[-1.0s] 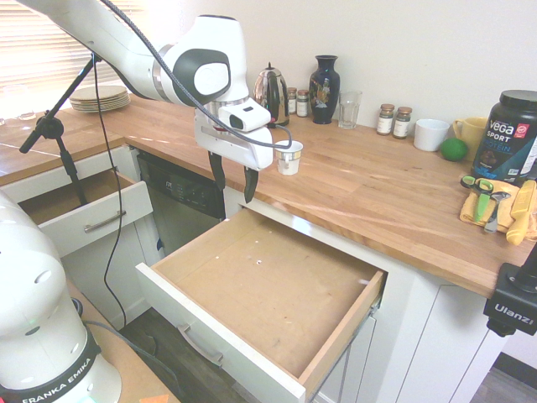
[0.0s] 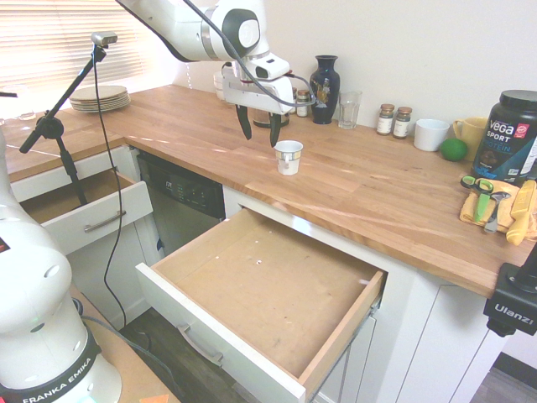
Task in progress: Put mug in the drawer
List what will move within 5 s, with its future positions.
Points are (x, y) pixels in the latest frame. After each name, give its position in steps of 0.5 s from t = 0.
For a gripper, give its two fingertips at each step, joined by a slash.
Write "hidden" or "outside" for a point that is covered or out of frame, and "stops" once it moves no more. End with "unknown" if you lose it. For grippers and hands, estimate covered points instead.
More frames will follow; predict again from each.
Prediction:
small white patterned mug: (288, 158) (288, 158) (288, 158) (288, 158) (288, 158) (288, 158) (287, 156) (287, 152) (292, 137) (285, 128) (278, 153)
gripper: (275, 145)/(252, 138) (283, 132)/(262, 127) (292, 147)/(272, 141) (294, 158)/(275, 152) (293, 160)/(273, 153) (287, 159)/(277, 155) (283, 158)/(279, 157) (280, 156)/(280, 156) (284, 135)/(284, 135) (276, 122)/(276, 122) (266, 148)/(266, 148)

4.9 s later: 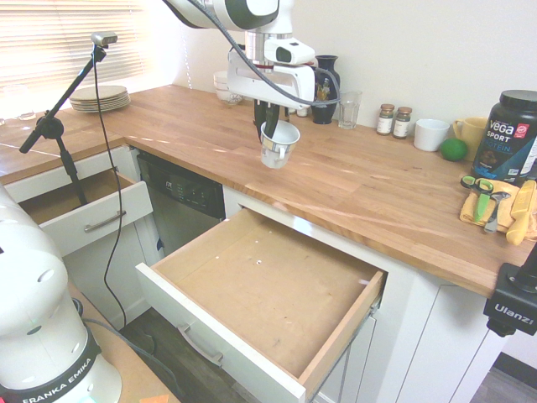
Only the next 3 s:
small white patterned mug: (279, 144) (273, 186) (268, 230) (265, 264) (264, 275) (264, 286) (263, 293)
gripper: (269, 142)/(269, 142) (260, 173)/(260, 173) (260, 227)/(260, 227) (253, 262)/(253, 262) (254, 284)/(254, 284) (253, 290)/(253, 290) (254, 289)/(254, 289)

